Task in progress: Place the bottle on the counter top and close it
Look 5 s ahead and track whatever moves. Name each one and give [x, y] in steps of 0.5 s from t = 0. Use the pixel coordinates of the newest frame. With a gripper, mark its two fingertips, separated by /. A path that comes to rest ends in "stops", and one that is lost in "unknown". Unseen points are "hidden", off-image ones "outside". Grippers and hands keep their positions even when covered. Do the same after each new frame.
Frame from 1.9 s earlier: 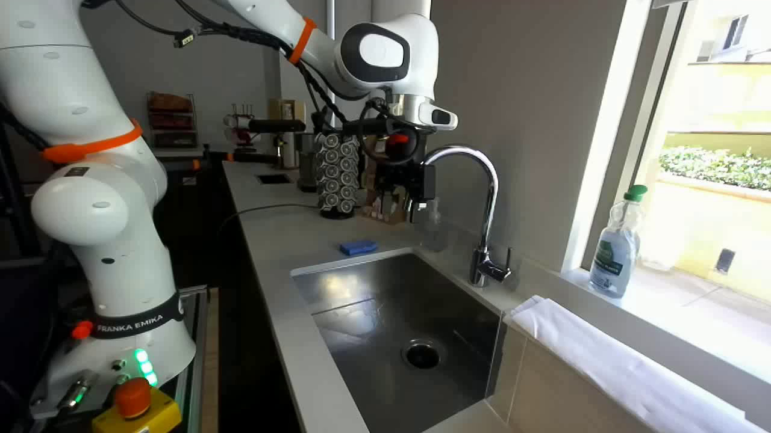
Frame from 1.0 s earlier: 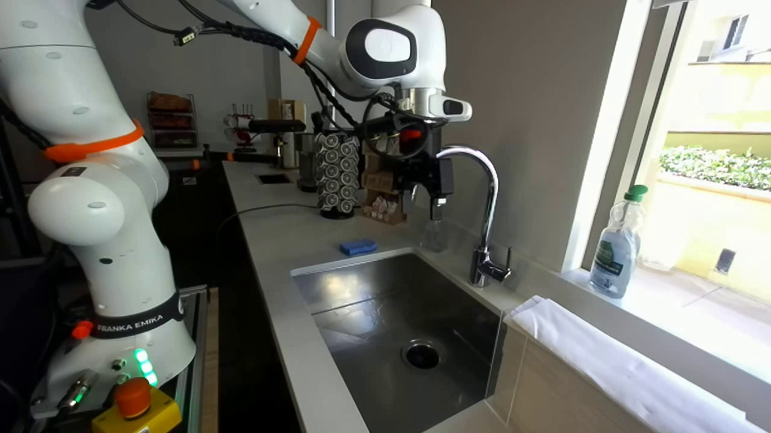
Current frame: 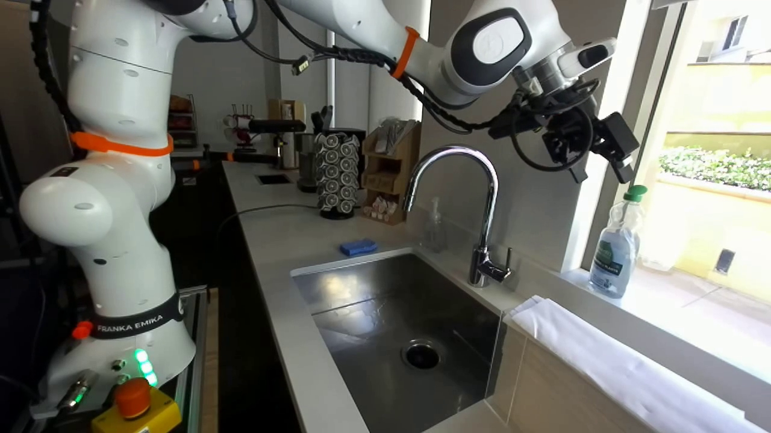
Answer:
clear dish soap bottle with green cap: [617, 245] [617, 245] [617, 245] [617, 245] [617, 245] [617, 245] [616, 246] [622, 246] [635, 246] [649, 246] [648, 254]
gripper: [629, 180]/[586, 182] [653, 179]/[609, 178] [653, 186]/[613, 180] [649, 191]/[616, 178] [651, 195]/[622, 177] [649, 197]/[628, 182] [645, 195]/[640, 191] [648, 193]/[645, 191] [656, 183]/[653, 181] [670, 166]/[666, 164] [676, 182]/[673, 179]

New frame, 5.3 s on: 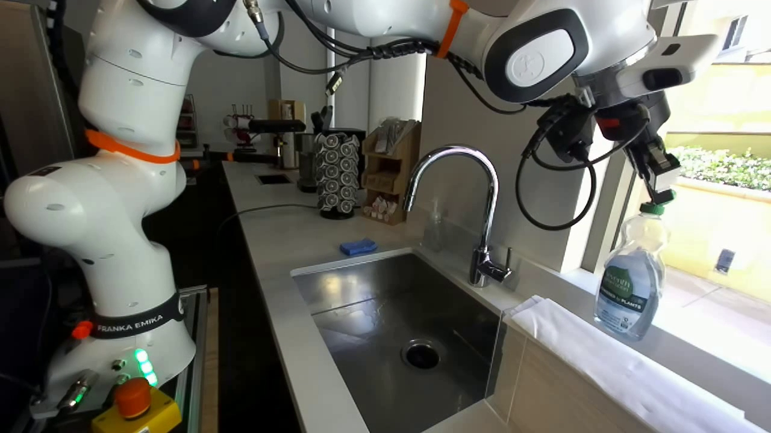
clear dish soap bottle with green cap: [634, 269] [629, 307] [625, 344] [624, 373] [625, 383] stops
gripper: [666, 201]/[663, 198] [652, 236]/[649, 232] [650, 269]/[646, 265] [647, 306]/[644, 300] [652, 320]/[649, 313] [659, 344]/[641, 307] [669, 351]/[638, 289] [682, 330]/[646, 272] [685, 332]/[663, 300] [667, 334]/[666, 334] [663, 335]/[663, 334]

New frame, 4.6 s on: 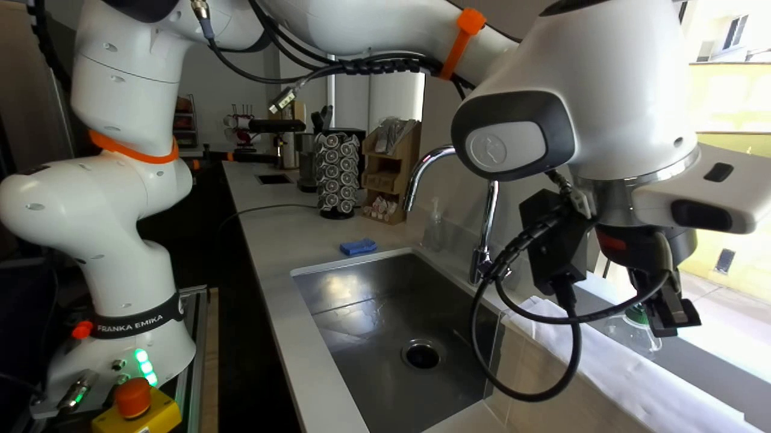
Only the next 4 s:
gripper: [664, 336]/[664, 335] [665, 333]/[665, 333] [668, 322]/[668, 321] [667, 320]/[666, 319] [669, 308]/[668, 308] [666, 304]/[666, 303] [672, 305]/[660, 289] [687, 301]/[650, 260] [670, 287]/[622, 245]

